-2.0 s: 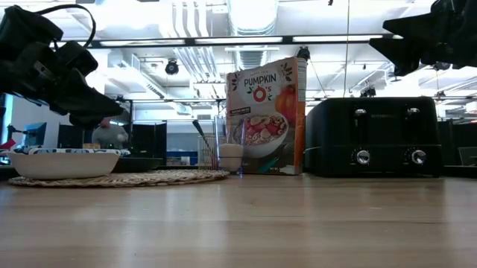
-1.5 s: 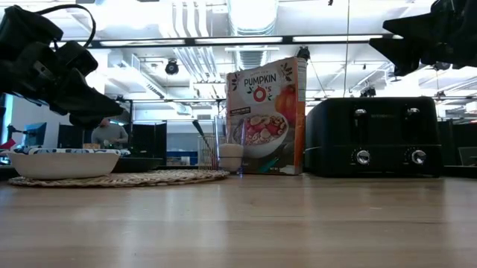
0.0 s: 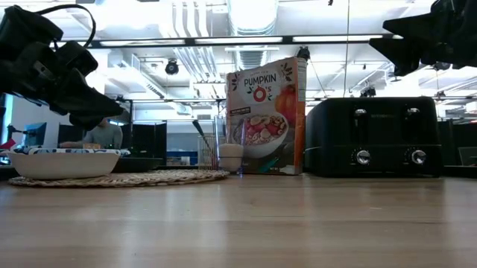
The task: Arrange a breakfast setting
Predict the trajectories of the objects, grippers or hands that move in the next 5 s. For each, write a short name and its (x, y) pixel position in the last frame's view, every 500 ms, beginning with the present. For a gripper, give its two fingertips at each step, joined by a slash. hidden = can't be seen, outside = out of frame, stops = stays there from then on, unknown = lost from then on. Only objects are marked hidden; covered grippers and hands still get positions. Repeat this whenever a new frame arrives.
left gripper: (122, 109)/(121, 112) (122, 109)/(121, 112) (126, 94)/(125, 97) (130, 75)/(129, 78) (132, 67)/(130, 70) (136, 67)/(134, 70) (142, 67)/(141, 71) (94, 110)/(91, 110) (70, 130)/(72, 131) (76, 149)/(78, 148) (79, 151)/(81, 149)

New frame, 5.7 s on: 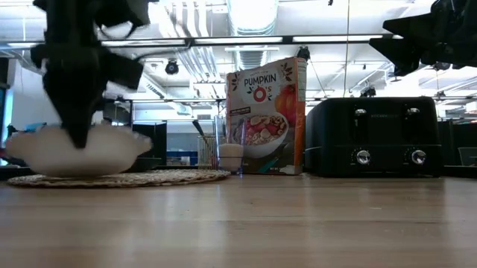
white bowl with blue pattern: (78, 150) (148, 121) (19, 145) hidden hidden hidden hidden hidden hidden hidden hidden
left gripper: (80, 147)/(82, 143) (121, 100)/(124, 97) outside outside outside outside (108, 162)/(110, 160) (122, 162)/(123, 161) (131, 168)/(132, 166) (137, 176)/(137, 175) (152, 178)/(152, 177)

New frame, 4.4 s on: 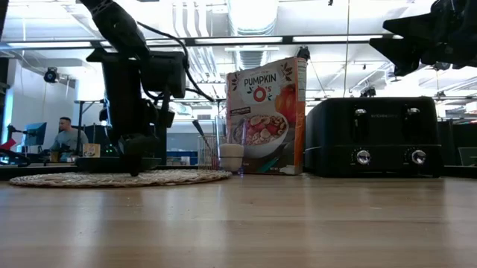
round woven placemat: (121, 178) (122, 181) (127, 187) (126, 187) (135, 187) (171, 187) (199, 188) (201, 188) (217, 188) (241, 190) (257, 193)
dark shallow plate: (118, 165) (115, 165) (125, 165) (127, 165) (125, 166) (136, 166) (140, 167) (138, 167) (145, 167) (155, 167) (164, 167)
left gripper: (134, 176)/(135, 174) (147, 178)/(148, 176) (171, 180)/(172, 179) (134, 154)/(136, 153) (117, 176)/(118, 175) (141, 186)/(143, 184) (174, 185)/(175, 183) (171, 177)/(173, 176) (203, 181)/(204, 180) (230, 184)/(231, 182) (242, 165)/(244, 164)

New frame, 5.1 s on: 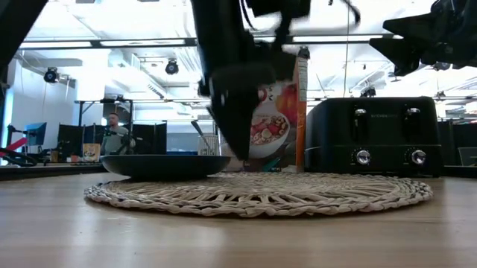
dark shallow plate: (166, 167) (166, 167) (166, 167) (166, 167) (169, 166) (218, 144) (258, 135) (278, 140) (298, 145) (303, 155) (303, 169)
left gripper: (244, 160)/(245, 159) (176, 140)/(177, 138) (157, 176)/(163, 165) (168, 173)/(171, 165) (166, 172)/(168, 165) (204, 145)/(207, 139) (237, 132)/(241, 126) (254, 136)/(258, 129) (271, 140)/(276, 133) (290, 144)/(294, 137) (279, 137)/(286, 131)

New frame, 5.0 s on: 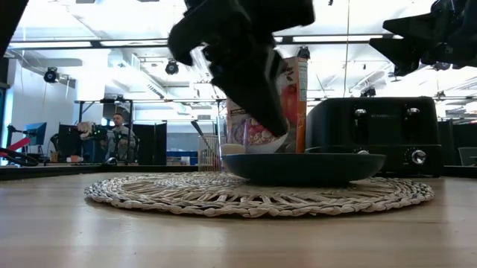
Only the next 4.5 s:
white bowl with blue pattern: hidden hidden hidden hidden hidden hidden (47, 167) (137, 160) (163, 158) (156, 161)
left gripper: (279, 137)/(286, 131) (153, 109)/(156, 106) outside outside outside outside (42, 153)/(45, 154) (142, 148)/(144, 147) (163, 150)/(165, 148) (153, 157)/(157, 154)

